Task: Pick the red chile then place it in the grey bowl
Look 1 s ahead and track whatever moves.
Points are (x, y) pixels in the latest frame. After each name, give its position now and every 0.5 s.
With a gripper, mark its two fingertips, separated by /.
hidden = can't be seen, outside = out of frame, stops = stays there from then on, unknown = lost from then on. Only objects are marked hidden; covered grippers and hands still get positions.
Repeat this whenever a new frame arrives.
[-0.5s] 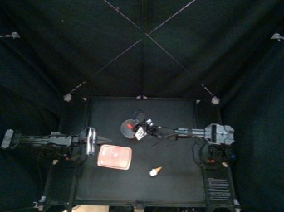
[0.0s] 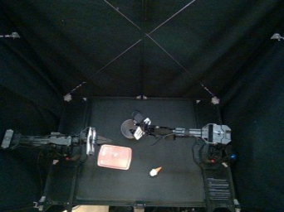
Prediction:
right gripper: (129, 130)/(134, 123) (130, 140)/(132, 131) (147, 147)/(146, 138)

